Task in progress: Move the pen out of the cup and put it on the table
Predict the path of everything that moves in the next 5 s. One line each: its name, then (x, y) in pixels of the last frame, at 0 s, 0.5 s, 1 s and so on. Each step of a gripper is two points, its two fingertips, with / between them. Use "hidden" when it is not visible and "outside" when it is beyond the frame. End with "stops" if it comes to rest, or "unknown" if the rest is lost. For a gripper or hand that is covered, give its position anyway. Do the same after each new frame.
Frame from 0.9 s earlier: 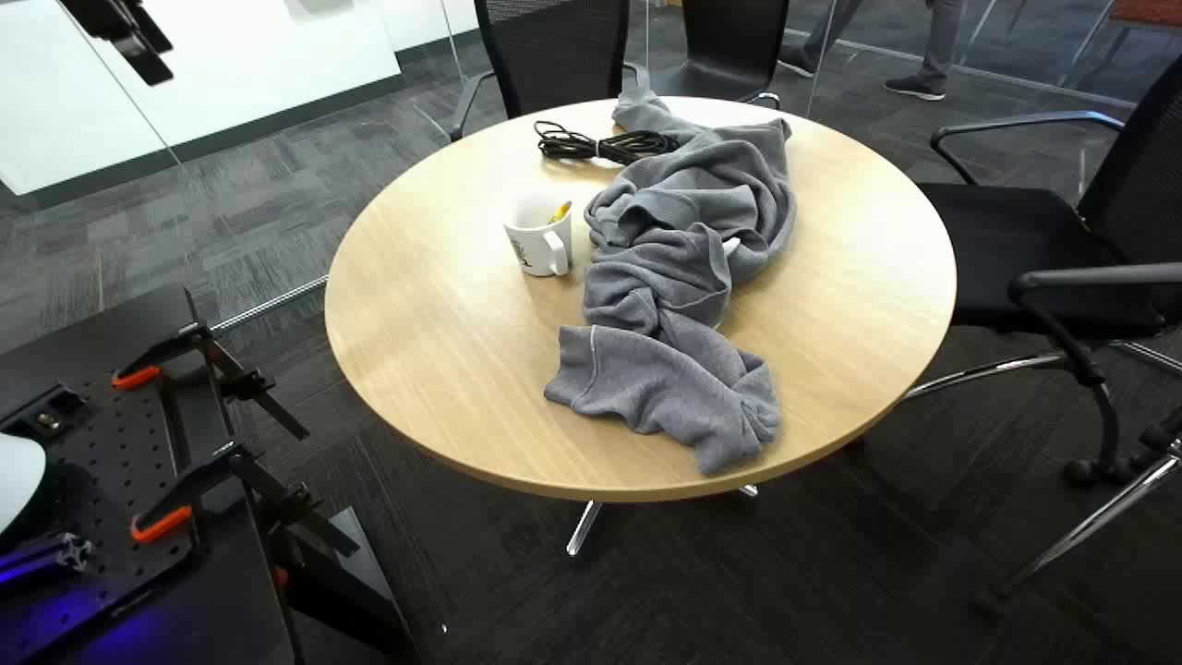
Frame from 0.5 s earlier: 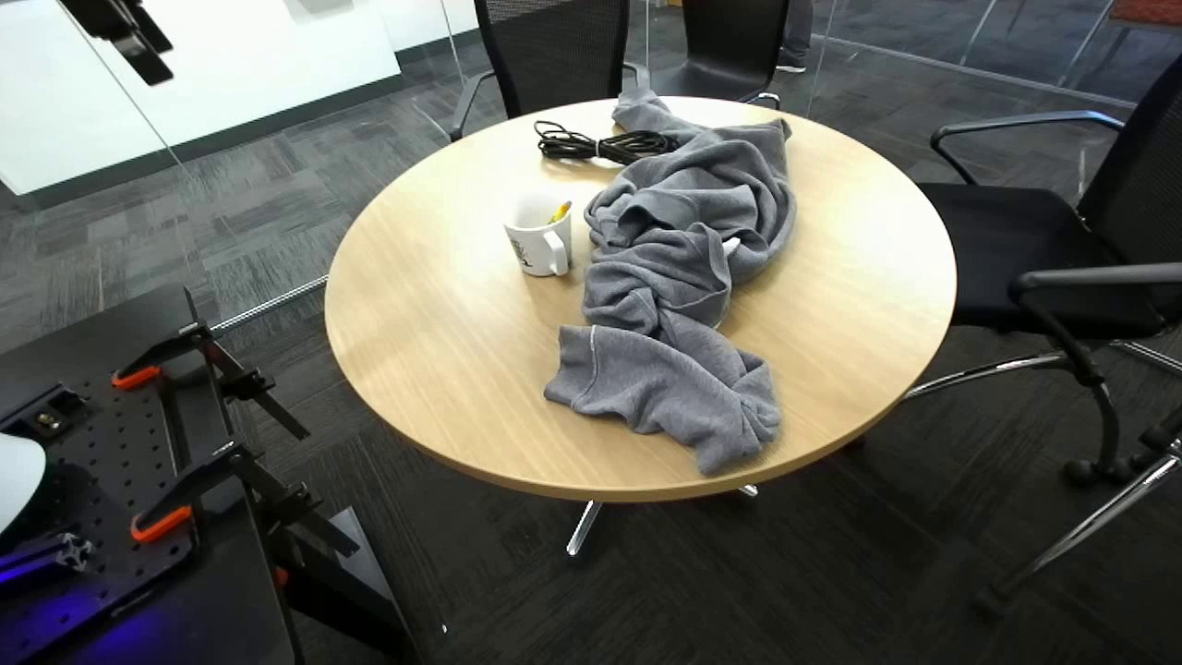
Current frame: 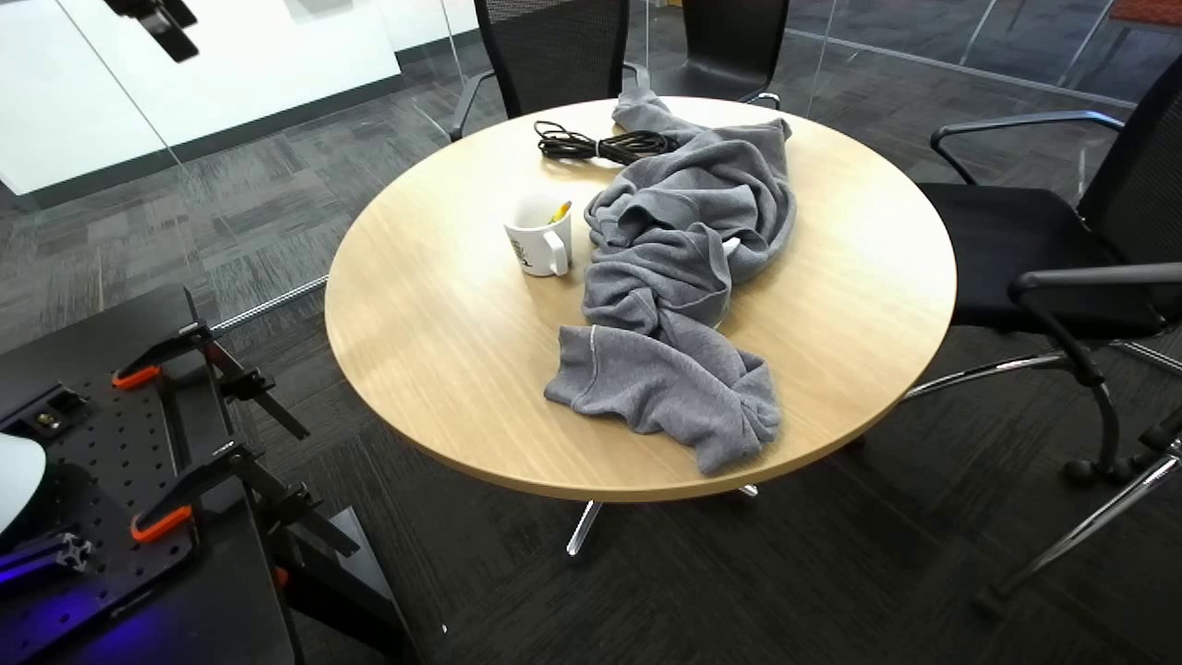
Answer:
gripper: (193, 54)/(189, 24) (296, 21)/outside (389, 34)/outside (413, 73)/(441, 32) (436, 118)/(467, 79) (484, 154)/(511, 111) (504, 175)/(530, 133) (509, 180)/(536, 139) (513, 192)/(539, 151) (534, 196)/(562, 155) (542, 215)/(574, 176)

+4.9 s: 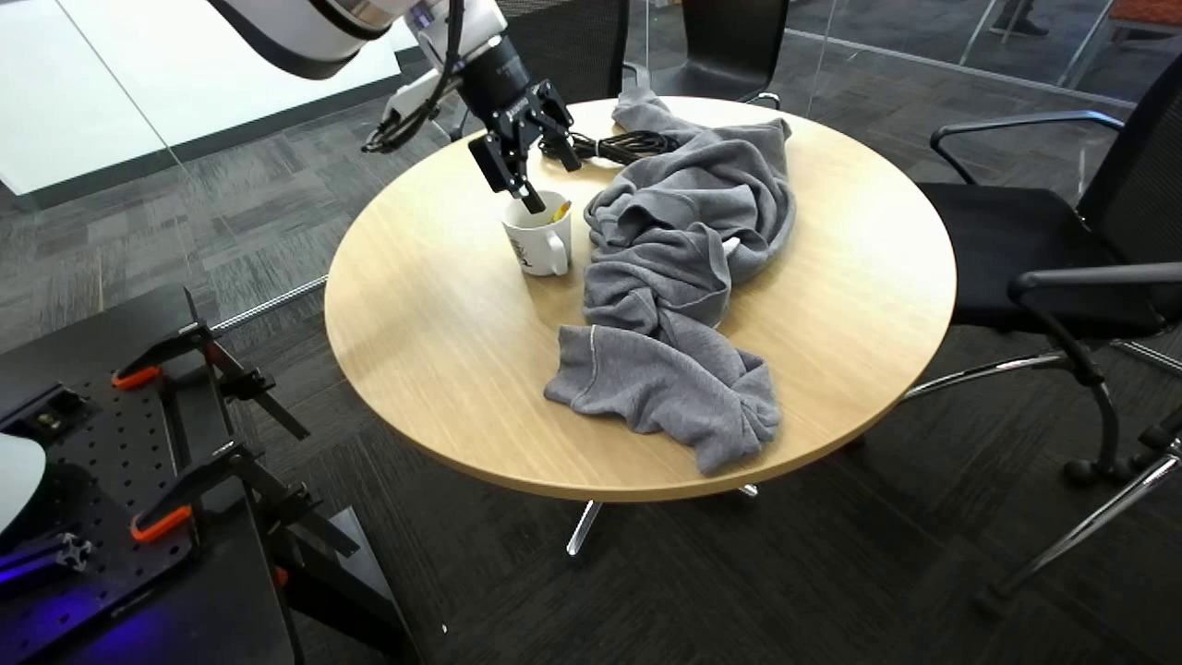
yellow pen: (547, 231) (547, 231) (545, 231) (536, 226) (521, 189) (505, 144) (463, 141) (428, 167) (428, 194) (444, 219) (456, 247)
gripper: (541, 209)/(572, 170) (549, 227)/(577, 193) (562, 228)/(572, 217) (561, 218)/(566, 212) (561, 166)/(565, 161) (531, 112)/(534, 106) (486, 108)/(487, 103) (451, 139)/(449, 136) (461, 167)/(459, 165) (478, 200)/(475, 197) (486, 220)/(481, 216)

